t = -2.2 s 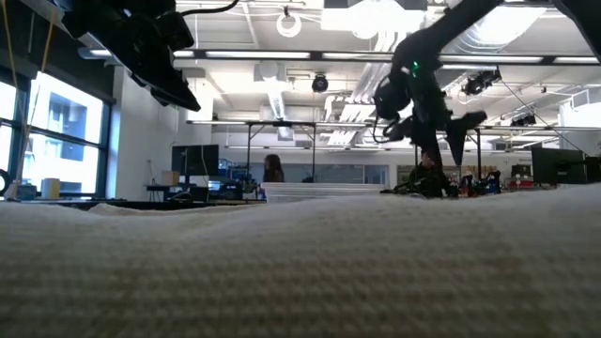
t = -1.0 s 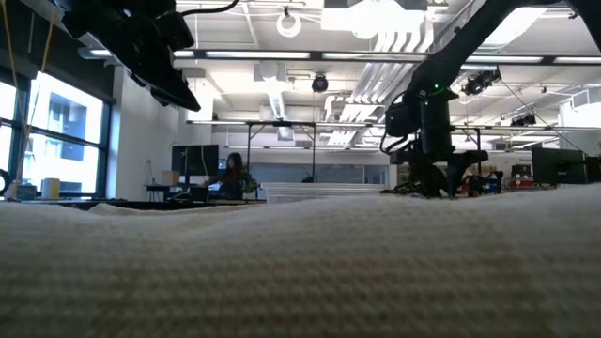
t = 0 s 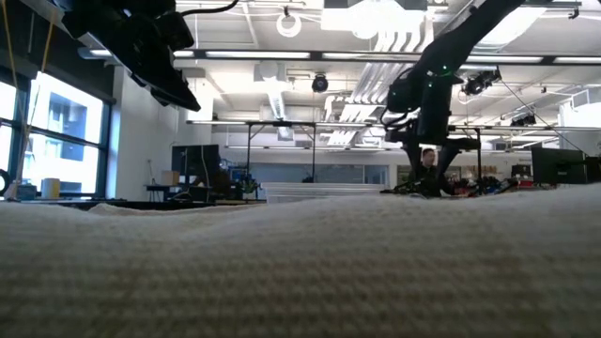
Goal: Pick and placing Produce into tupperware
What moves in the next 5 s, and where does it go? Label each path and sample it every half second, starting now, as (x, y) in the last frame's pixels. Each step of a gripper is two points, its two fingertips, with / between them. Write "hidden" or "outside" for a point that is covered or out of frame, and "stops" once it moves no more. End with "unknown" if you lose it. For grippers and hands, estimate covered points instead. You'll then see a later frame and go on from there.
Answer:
robot's right gripper: (418, 181)/(437, 182) (420, 194)/(438, 196) (429, 195)/(448, 196) (426, 191)/(445, 192) (404, 190)/(422, 193) (419, 198)/(438, 198) (418, 204)/(436, 205) (424, 204)/(443, 205) (424, 205)/(442, 206) (419, 202)/(438, 202) (427, 205)/(445, 206)

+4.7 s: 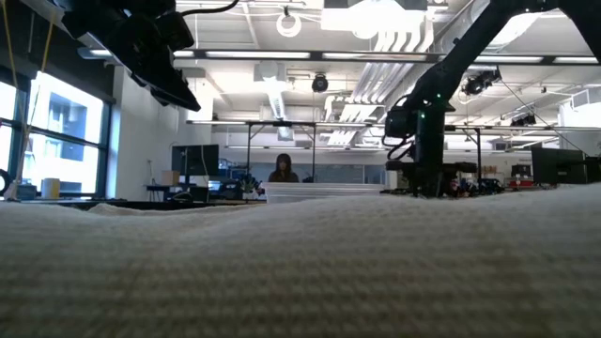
small dark produce: hidden hidden hidden hidden hidden hidden hidden hidden hidden (417, 172) (382, 102)
robot's right gripper: (419, 204)/(437, 205) (424, 206)/(442, 207) (424, 210)/(442, 211) (427, 213)/(446, 215) (427, 214)/(446, 215) (427, 215)/(446, 216) (432, 215)/(445, 216) (432, 215)/(444, 216) (429, 209)/(440, 210) (411, 174)/(422, 176) (378, 92)/(386, 99)

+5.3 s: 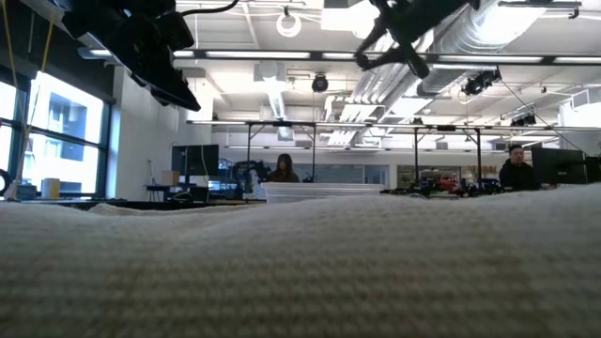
clear plastic container: (323, 197) (323, 197) (323, 197) (324, 197) (329, 197) (330, 197) (336, 197) stops
small dark produce: (362, 60) (358, 110) (353, 175) hidden hidden hidden hidden hidden hidden hidden hidden
robot's right gripper: (354, 60)/(361, 69) (352, 114)/(361, 118) (351, 178)/(360, 180) (350, 201)/(359, 202) (358, 202)/(366, 202) (360, 204)/(365, 203) (367, 219)/(370, 216) (367, 219)/(370, 216) (366, 216)/(370, 213) (360, 179)/(365, 177) (367, 153)/(373, 153)

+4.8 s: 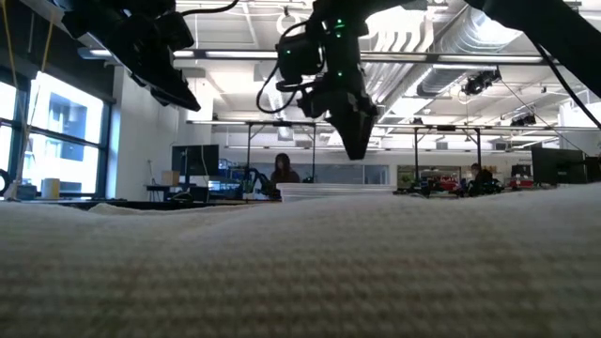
robot's right gripper: (359, 159)/(365, 158) (379, 139)/(384, 140) (404, 164)/(408, 166) (395, 171)/(396, 174) (398, 183)/(401, 185) (400, 183)/(403, 185) (402, 183)/(402, 185) (410, 205)/(409, 207) (400, 209)/(399, 210) (394, 215)/(393, 217) (394, 220)/(393, 221)

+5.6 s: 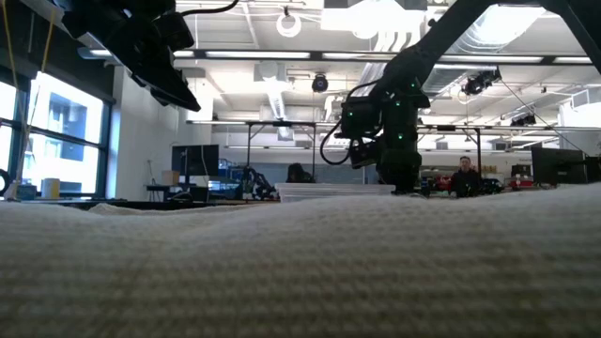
red produce piece: hidden hidden hidden (406, 167) (377, 118) (358, 156) (348, 175) (350, 191) hidden hidden hidden
robot's right gripper: (393, 221)/(392, 222) (394, 216)/(393, 217) (412, 212)/(411, 214) (412, 172)/(412, 175) (384, 124)/(383, 129) (367, 161)/(365, 165) (358, 184)/(354, 189) (360, 208)/(356, 210) (352, 207)/(347, 209) stops

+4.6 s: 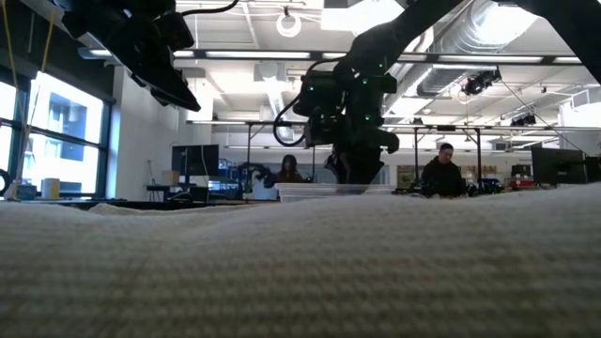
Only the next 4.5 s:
robot's right gripper: (351, 207)/(345, 209) (350, 207)/(344, 209) (349, 207)/(343, 209) (349, 207)/(343, 209) (357, 207)/(349, 210) (342, 170)/(336, 175) (386, 152)/(385, 159) (411, 107)/(419, 116) (429, 80)/(442, 89) (443, 140)/(456, 143)

